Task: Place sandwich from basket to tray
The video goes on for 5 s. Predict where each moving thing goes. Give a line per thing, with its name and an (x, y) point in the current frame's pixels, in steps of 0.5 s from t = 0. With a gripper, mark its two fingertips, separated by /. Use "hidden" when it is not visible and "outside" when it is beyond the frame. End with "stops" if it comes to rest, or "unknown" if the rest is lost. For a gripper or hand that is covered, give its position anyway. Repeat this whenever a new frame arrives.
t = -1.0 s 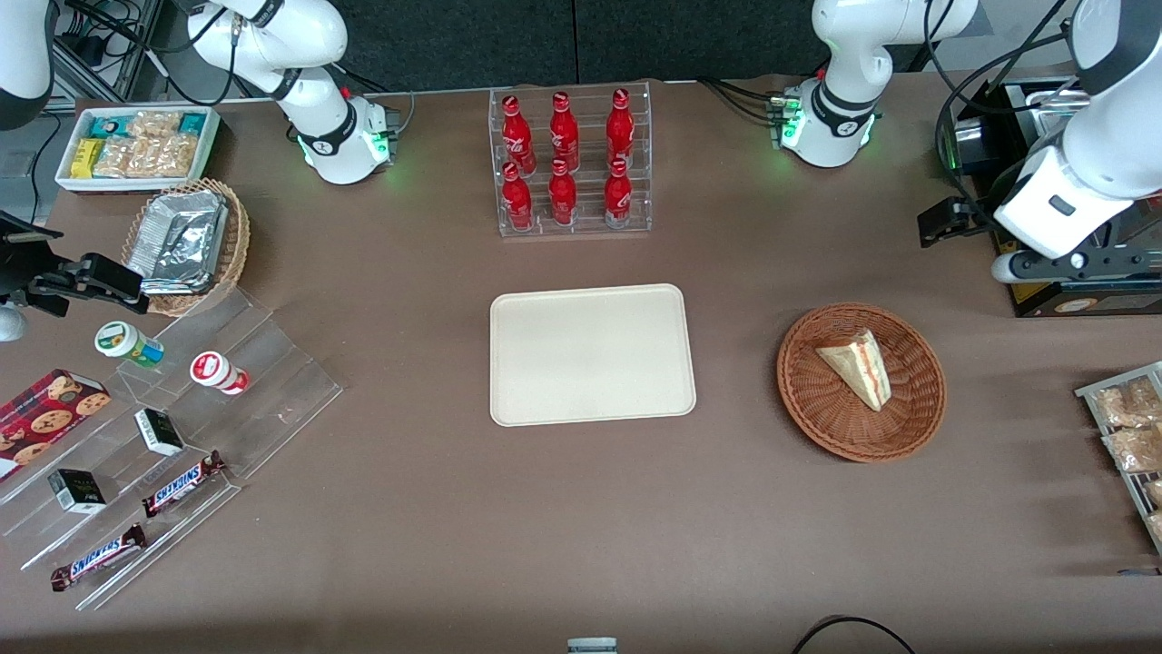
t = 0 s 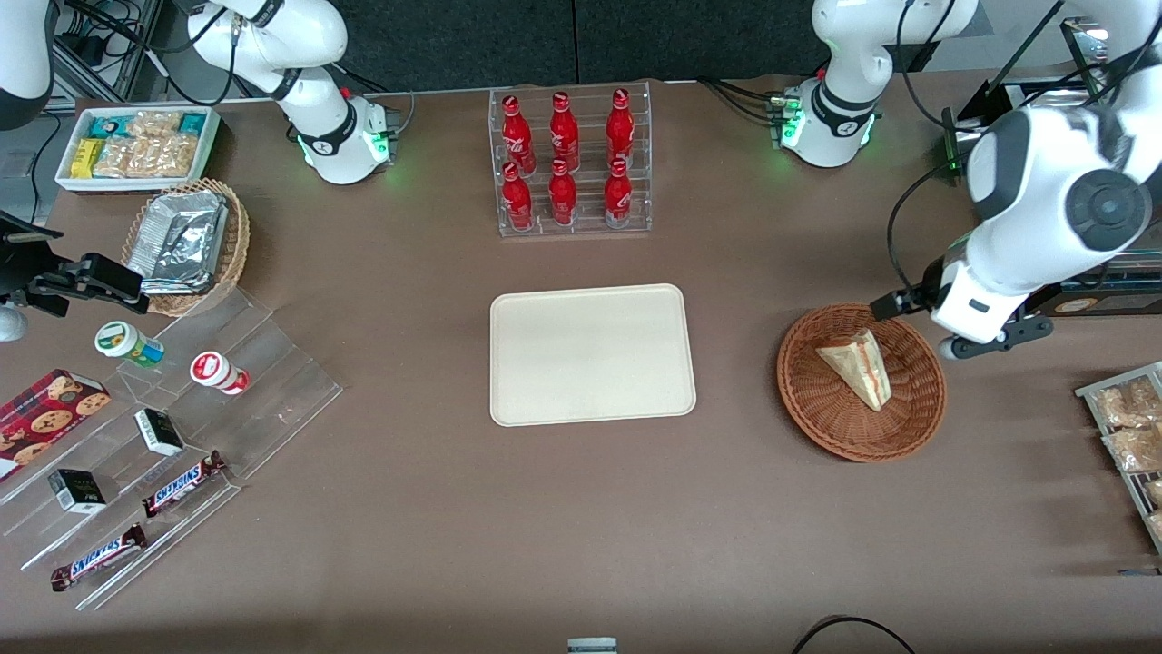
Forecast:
triangular wrapped sandwich: (859, 367) (859, 367) (859, 367) (859, 367) (858, 366) (833, 363) (702, 359) (647, 358) (623, 358) (599, 358) (596, 358)
gripper: (880, 316)/(935, 299) (863, 358)/(904, 329) (854, 371)/(889, 339) (842, 371)/(874, 341) (851, 356)/(862, 345) (831, 344)/(839, 338) (691, 327)/(700, 325) (602, 328)/(610, 327) (595, 337)/(604, 336) (592, 340)/(604, 339) (572, 342)/(617, 338)

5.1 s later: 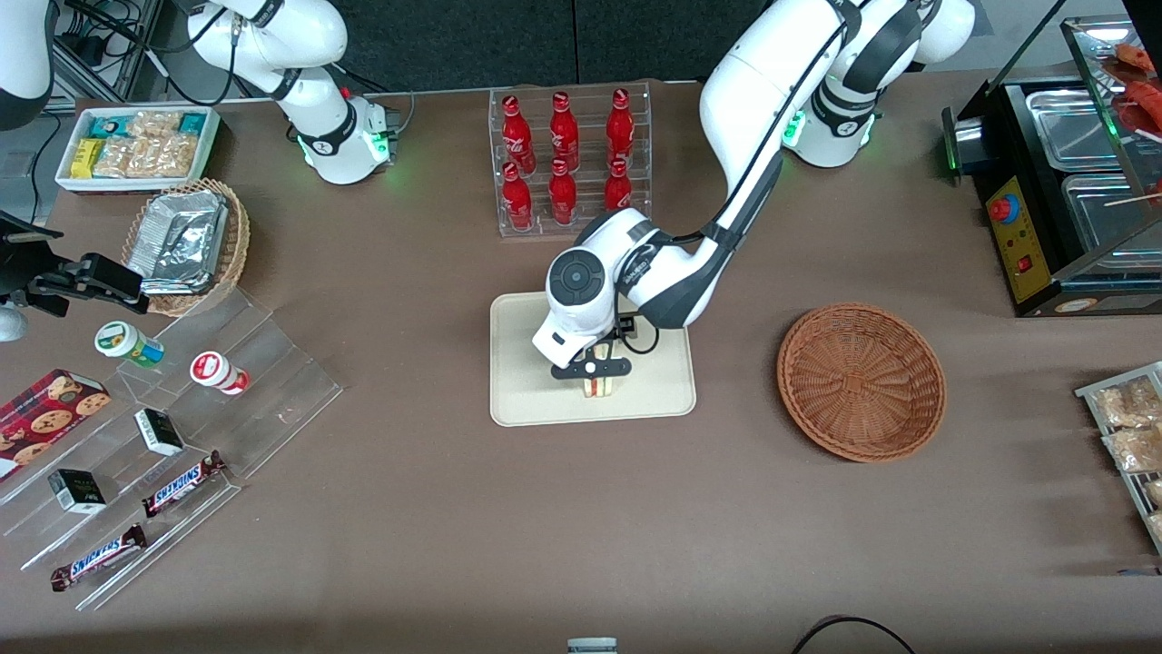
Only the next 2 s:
gripper: (571, 343)/(618, 339) (610, 355)/(663, 357) (713, 382)/(772, 378) (829, 375)/(892, 372) (893, 316)/(960, 314)

